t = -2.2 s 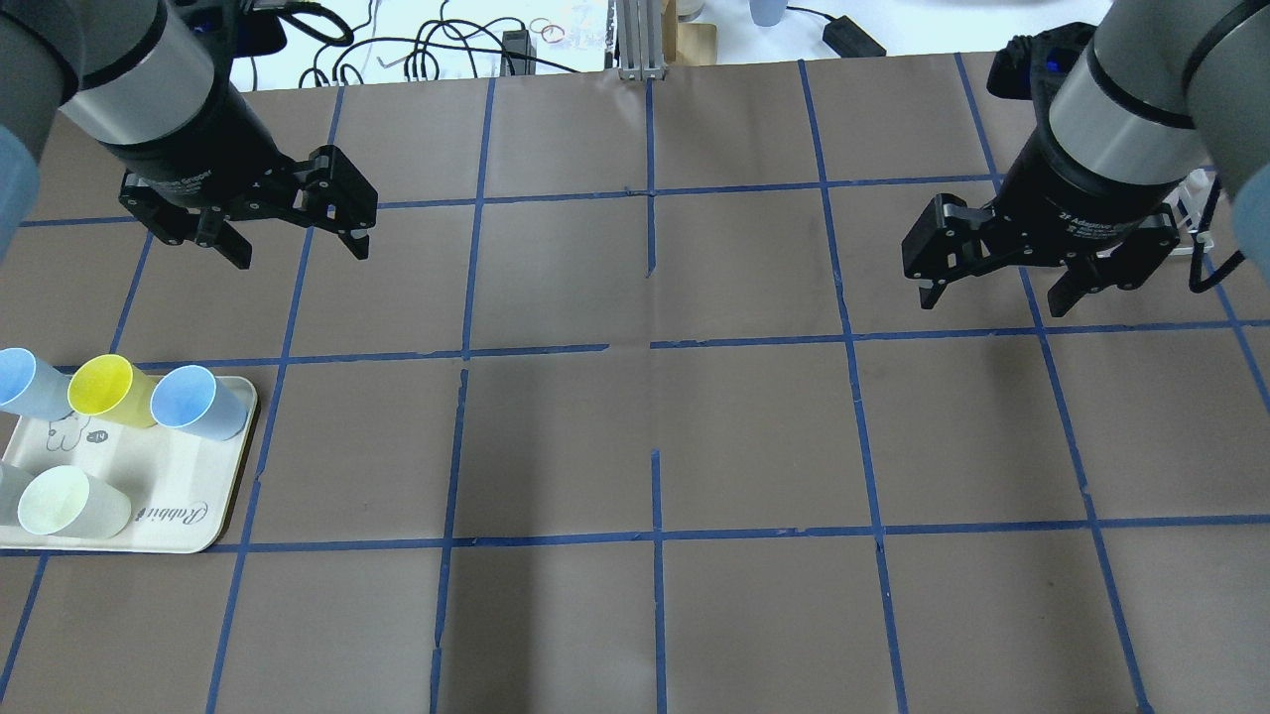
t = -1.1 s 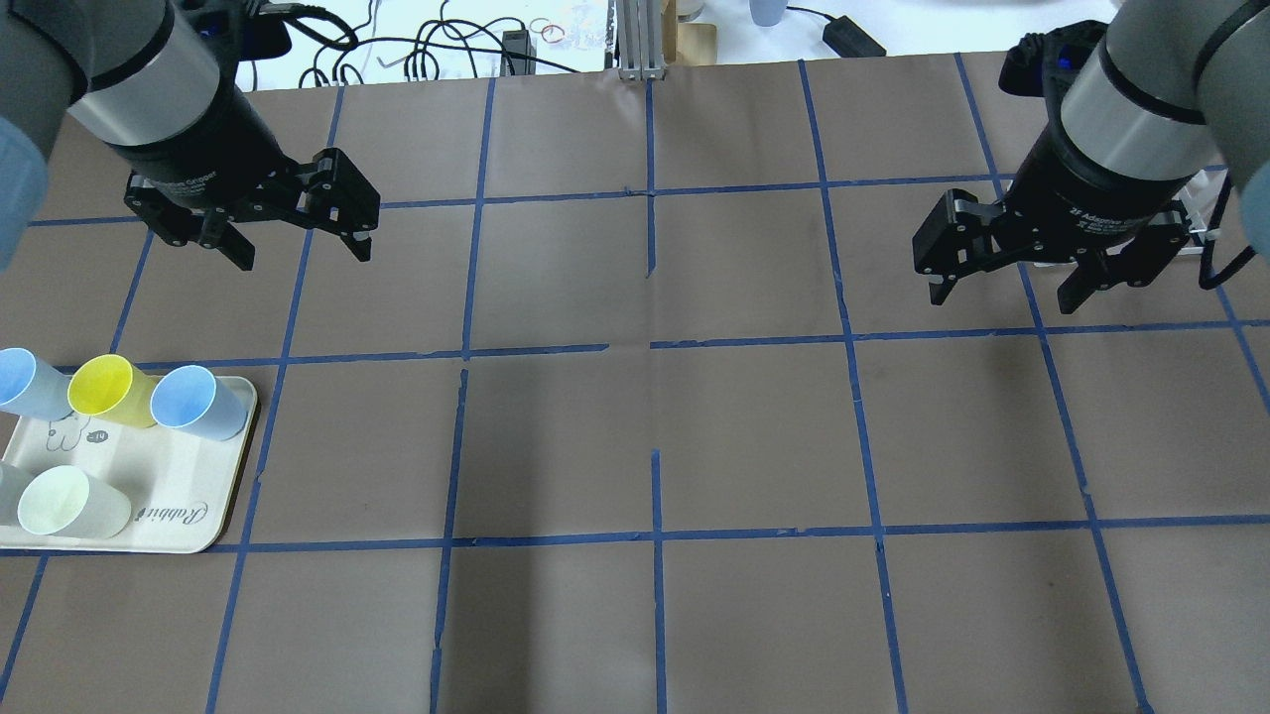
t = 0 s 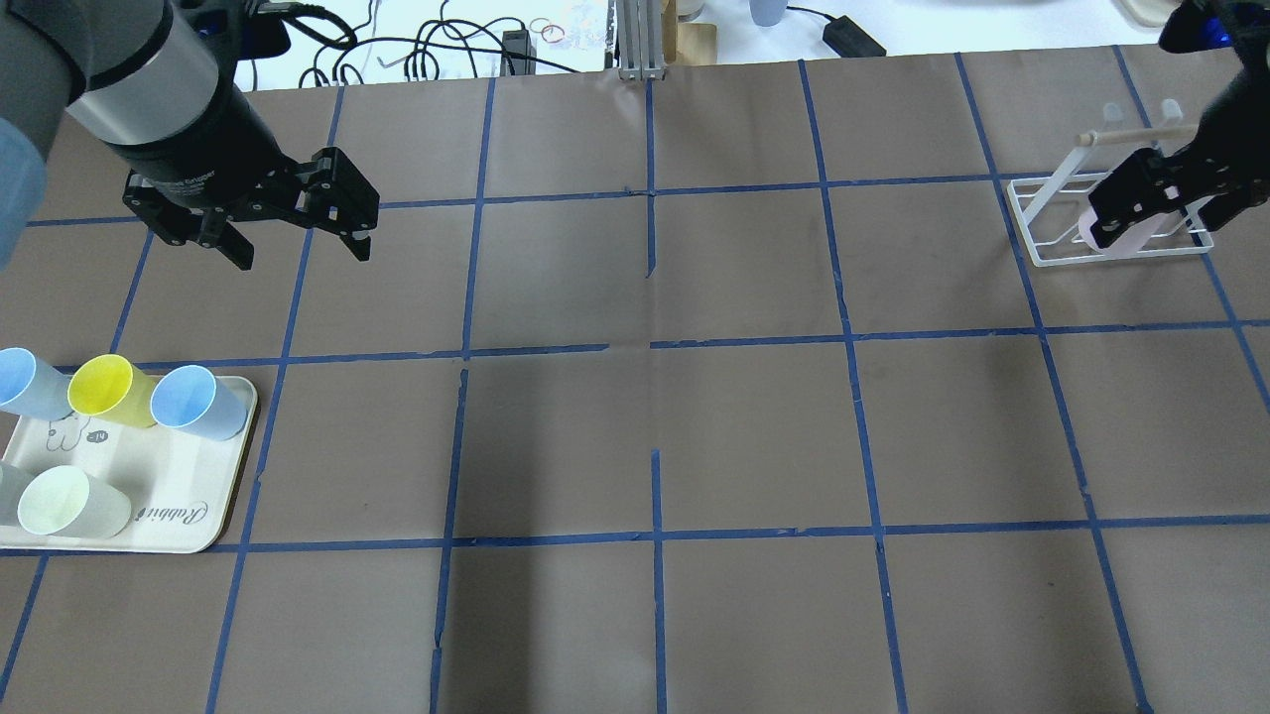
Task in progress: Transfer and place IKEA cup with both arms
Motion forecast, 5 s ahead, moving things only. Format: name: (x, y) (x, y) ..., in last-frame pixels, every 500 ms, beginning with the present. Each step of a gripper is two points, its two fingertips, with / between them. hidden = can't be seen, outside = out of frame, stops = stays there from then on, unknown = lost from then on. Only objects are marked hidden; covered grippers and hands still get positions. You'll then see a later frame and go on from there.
robot's right gripper: (1108, 236)/(1208, 219) (1156, 222)/(1238, 196) (1149, 213)/(1219, 181) (1137, 211)/(1204, 180) (1127, 216)/(1193, 185) (1119, 223)/(1182, 193) (1120, 223)/(1177, 196) (1126, 219)/(1169, 198) (1131, 217)/(1174, 195) (1144, 210)/(1189, 188) (1180, 196)/(1230, 172)

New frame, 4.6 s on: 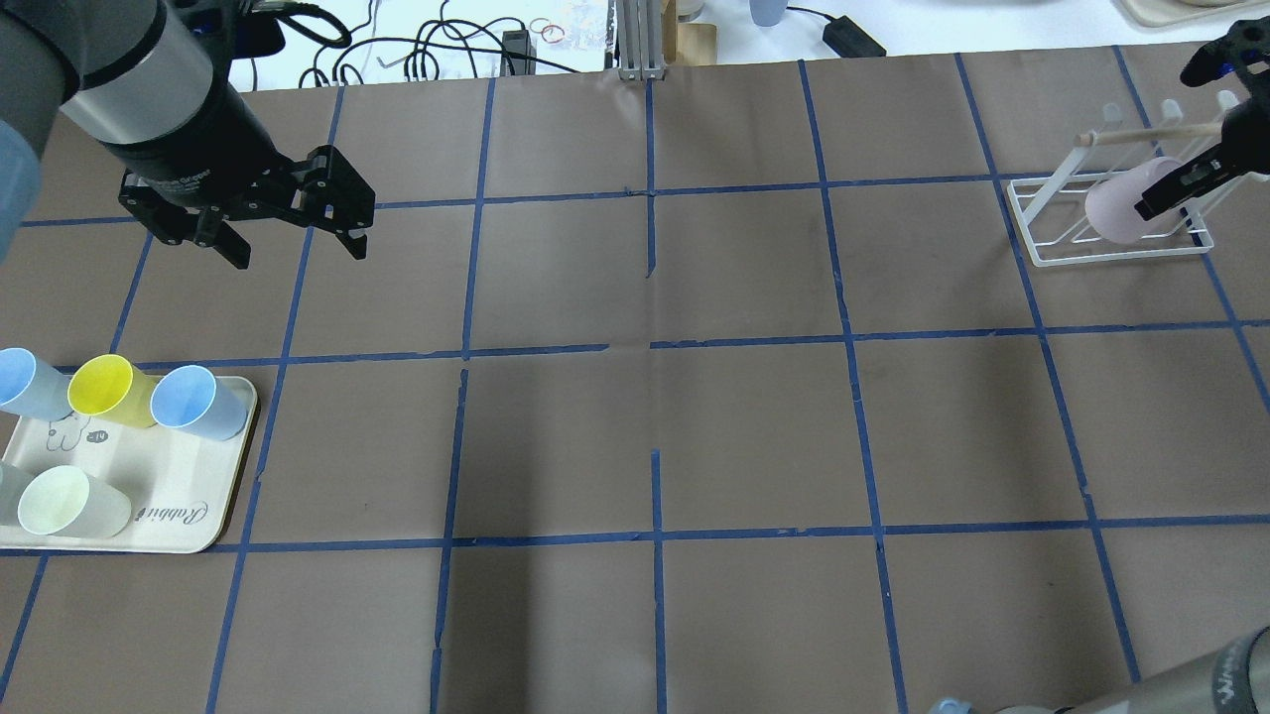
pink plastic cup: (1133, 202) (1123, 195) (1113, 188) (955, 174) (771, 157) (665, 135) (615, 138) (587, 140) (573, 148) (561, 158) (558, 157)
robot's left gripper: (250, 259)/(357, 250) (250, 259)/(357, 250) (248, 266)/(355, 260) (239, 276)/(341, 268) (262, 288)/(337, 257) (346, 285)/(372, 217) (448, 259)/(443, 174) (505, 255)/(502, 172) (517, 246)/(511, 162) (532, 236)/(524, 150) (539, 226)/(533, 153)
robot's right gripper: (1146, 209)/(1192, 187) (1185, 195)/(1236, 170) (1163, 194)/(1214, 166) (958, 191)/(1008, 173) (776, 148)/(821, 164) (685, 122)/(713, 169) (641, 122)/(649, 186) (617, 127)/(620, 192) (607, 132)/(611, 198) (590, 143)/(596, 209) (589, 143)/(595, 210)

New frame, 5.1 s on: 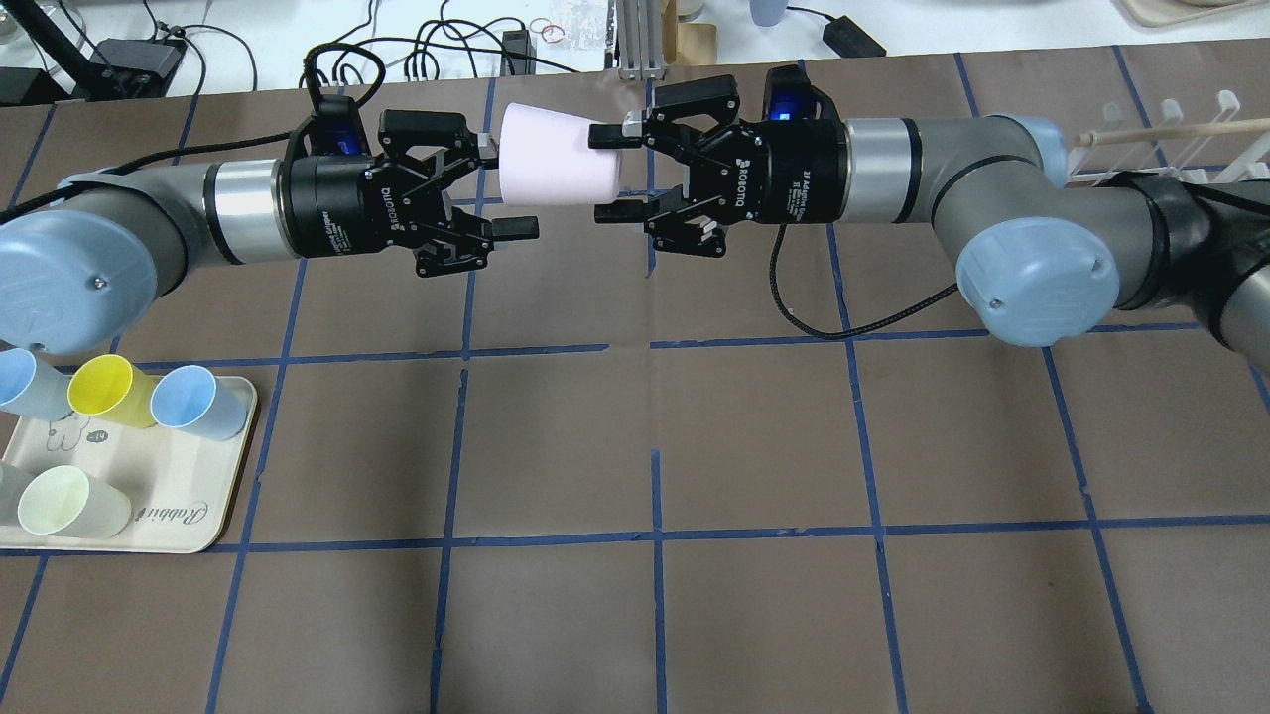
pink plastic cup: (558, 157) (558, 157) (560, 158) (557, 164) (538, 210) (462, 313) (285, 396) (195, 428) (182, 447) (169, 466) (157, 484)
robot's left gripper: (540, 224)/(535, 157) (543, 221)/(540, 167) (547, 197)/(547, 194) (544, 194)/(543, 192) (519, 245)/(519, 243) (399, 356)/(401, 355) (241, 400)/(243, 400) (141, 439)/(143, 439) (119, 471)/(121, 471) stops
robot's right gripper: (589, 142)/(594, 209) (589, 141)/(594, 208) (587, 144)/(593, 208) (596, 128)/(602, 210) (686, 60)/(683, 168) (770, 123)/(798, 215) (846, 218)/(922, 283) (873, 276)/(976, 308) (891, 290)/(998, 306) (904, 294)/(1014, 307) (902, 286)/(1013, 299)

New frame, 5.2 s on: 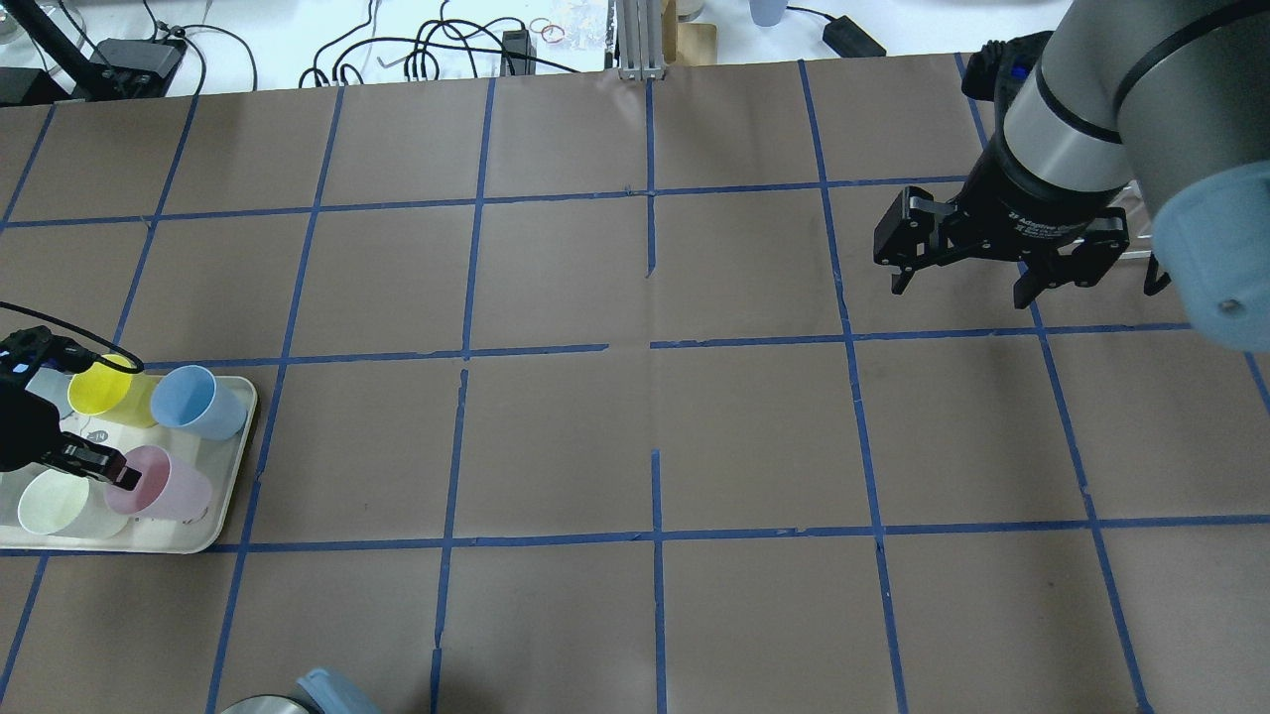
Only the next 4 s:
robot's left gripper: (126, 480)/(128, 480) (129, 488)/(131, 488) (126, 492)/(135, 494) (96, 486)/(130, 493) (73, 408)/(115, 415) (162, 299)/(239, 299) (284, 260)/(392, 252) (269, 258)/(378, 247) (255, 241)/(364, 234)

